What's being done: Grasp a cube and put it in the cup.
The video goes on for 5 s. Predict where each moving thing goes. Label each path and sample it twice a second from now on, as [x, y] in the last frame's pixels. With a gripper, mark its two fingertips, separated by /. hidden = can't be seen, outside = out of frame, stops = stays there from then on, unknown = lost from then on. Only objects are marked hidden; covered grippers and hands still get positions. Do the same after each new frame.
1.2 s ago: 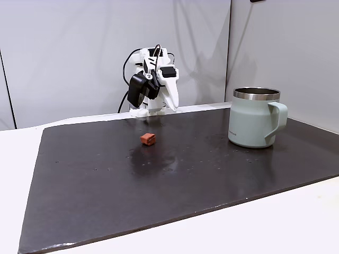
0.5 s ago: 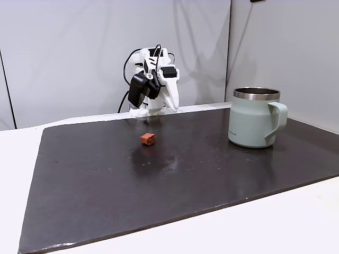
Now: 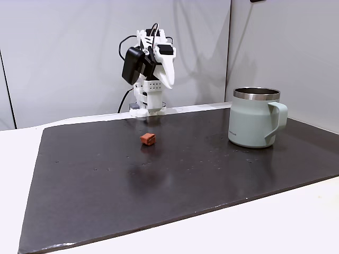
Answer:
small red cube: [148, 139] [148, 139] [148, 139] [148, 139] [148, 139] [148, 139] [148, 139] [148, 139] [142, 139] [138, 120] [130, 75]
white robot gripper: [171, 88]/[169, 87] [154, 82]/[152, 81] [145, 97]/[144, 95] [148, 114]/[145, 113] [158, 122]/[146, 120] [162, 130]/[144, 125] [158, 141]/[142, 134] [159, 145]/[144, 138] [151, 144]/[139, 138] [144, 126]/[134, 120] [135, 79]/[128, 74]

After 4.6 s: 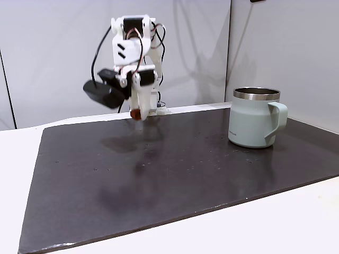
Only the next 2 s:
small red cube: [137, 114] [128, 66] [178, 60] [224, 60] [246, 75]
white robot gripper: [144, 120]/[133, 114] [133, 69]/[126, 64] [186, 63]/[174, 59] [233, 61]/[219, 59] [256, 75]/[241, 74]

